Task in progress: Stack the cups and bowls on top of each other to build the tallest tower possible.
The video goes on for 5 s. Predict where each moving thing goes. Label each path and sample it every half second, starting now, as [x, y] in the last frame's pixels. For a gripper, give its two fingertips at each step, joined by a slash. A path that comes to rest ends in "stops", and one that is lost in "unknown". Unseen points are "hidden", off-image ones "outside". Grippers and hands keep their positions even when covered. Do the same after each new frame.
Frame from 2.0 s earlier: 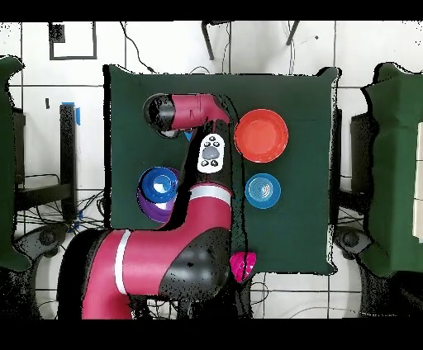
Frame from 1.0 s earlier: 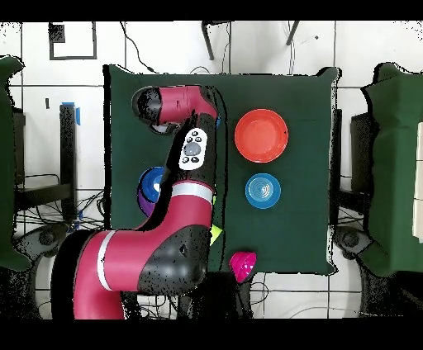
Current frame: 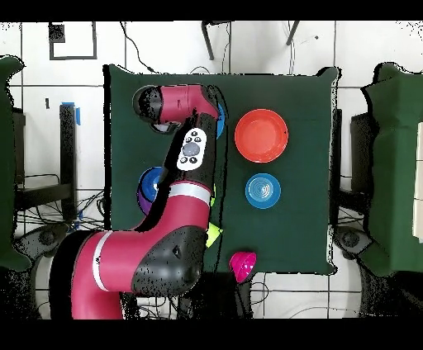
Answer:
large blue bowl: [200, 120] [209, 118] [213, 118] [211, 123] [207, 134] [205, 141] hidden [173, 190] [176, 203] [174, 205] [169, 206]
gripper: [183, 118]/[193, 123] [189, 116]/[198, 120] [195, 116]/[195, 116] [193, 117]/[193, 117] [191, 127]/[191, 127] [184, 137]/[184, 137] [165, 164]/[165, 164] [158, 182]/[158, 182] [163, 188]/[163, 188] [157, 192]/[157, 192] [154, 197]/[154, 197]

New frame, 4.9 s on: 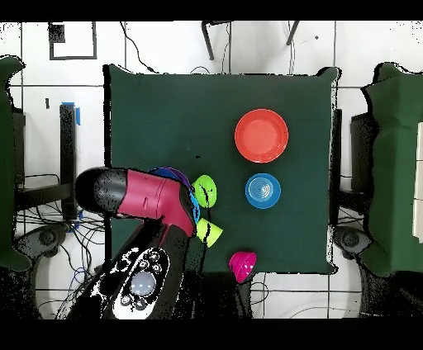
large blue bowl: [169, 206] [166, 206] [167, 204] [165, 200] [164, 201] [162, 201] [160, 200] [159, 199] [159, 197] [159, 194] [159, 193]
gripper: [154, 196]/[154, 196] [154, 197]/[154, 197] [151, 193]/[151, 193] [148, 190]/[148, 190] [149, 189]/[149, 189] [148, 188]/[148, 188] [145, 187]/[145, 187] [145, 186]/[145, 186] [145, 182]/[145, 182] [145, 179]/[145, 179] [145, 177]/[145, 177]

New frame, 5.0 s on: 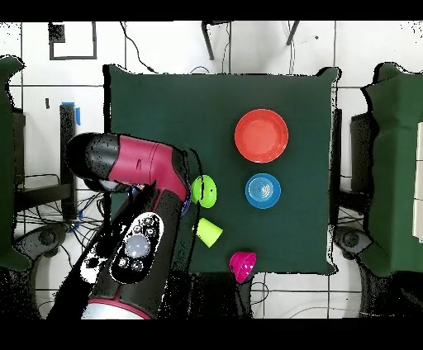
gripper: [145, 178]/[145, 178] [144, 175]/[144, 175] [144, 173]/[144, 173] [144, 173]/[144, 173] [139, 169]/[150, 178] [140, 170]/[150, 179] [140, 170]/[150, 179] [142, 170]/[153, 179] [150, 169]/[160, 179] [158, 162]/[169, 173] [161, 159]/[172, 171]

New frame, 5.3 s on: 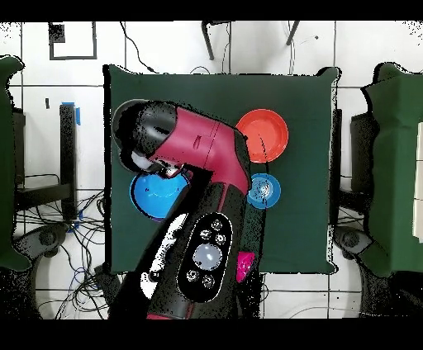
large red bowl: [262, 135] [262, 135] [262, 135] [262, 135] [262, 135] [262, 135] [262, 135] [262, 135] [262, 137] [267, 146] [267, 148]
gripper: [161, 159]/[172, 171] [163, 159]/[174, 170] [184, 157]/[194, 169] [209, 157]/[219, 168] [233, 149]/[243, 160] [241, 153]/[251, 162] [246, 156]/[256, 164] [250, 159]/[260, 166] [247, 159]/[257, 167] [241, 149]/[251, 157] [240, 141]/[250, 149]

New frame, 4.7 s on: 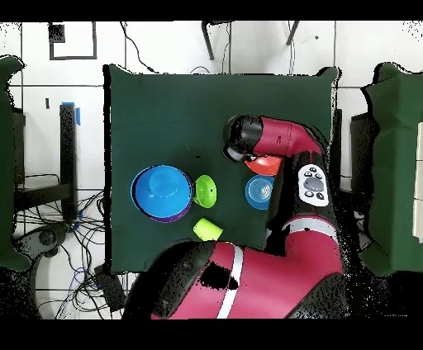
large red bowl: [268, 149] [267, 148] [266, 147] [266, 147] [270, 148] [271, 148] [272, 157] [264, 166] [242, 168] [208, 180] [192, 193]
gripper: [240, 146]/[250, 153] [241, 136]/[252, 143] [244, 133]/[254, 140] [240, 142]/[250, 148] [249, 139]/[251, 140] [250, 138]/[252, 139] [253, 144]/[253, 144] [244, 150]/[244, 150] [217, 152]/[217, 152] [183, 162]/[183, 162] [170, 176]/[170, 176]

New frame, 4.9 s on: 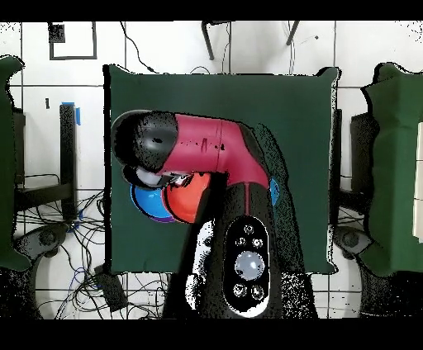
large blue bowl: [161, 192] hidden hidden [162, 193] [163, 197] [167, 202] hidden hidden hidden hidden hidden
large red bowl: [195, 191] [180, 204] [166, 213] [155, 217] [155, 218] [164, 217] [171, 214] [180, 208] [186, 204] [187, 203] [182, 204]
gripper: [171, 175]/[171, 175] [163, 189]/[163, 189] [149, 198]/[149, 198] [138, 201]/[138, 201] [141, 205]/[141, 205] [150, 204]/[150, 204] [154, 200]/[154, 200] [165, 191]/[165, 191] [171, 187]/[171, 187] [171, 187]/[171, 187] [167, 185]/[167, 185]

